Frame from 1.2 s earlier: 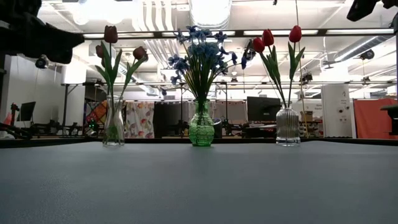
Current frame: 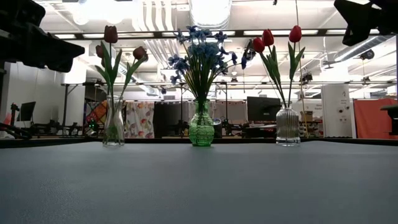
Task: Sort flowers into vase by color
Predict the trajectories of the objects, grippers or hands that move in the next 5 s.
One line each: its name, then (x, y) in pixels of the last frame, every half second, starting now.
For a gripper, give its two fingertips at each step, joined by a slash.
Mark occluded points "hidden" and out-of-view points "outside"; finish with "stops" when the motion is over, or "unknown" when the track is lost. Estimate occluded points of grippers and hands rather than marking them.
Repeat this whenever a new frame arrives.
robot's left gripper: (81, 51)/(81, 51) (85, 54)/(85, 54) (88, 59)/(88, 59) (88, 62)/(88, 62) stops
robot's right gripper: outside/(336, 5) outside/(333, 8) (339, 13)/(326, 23) stops

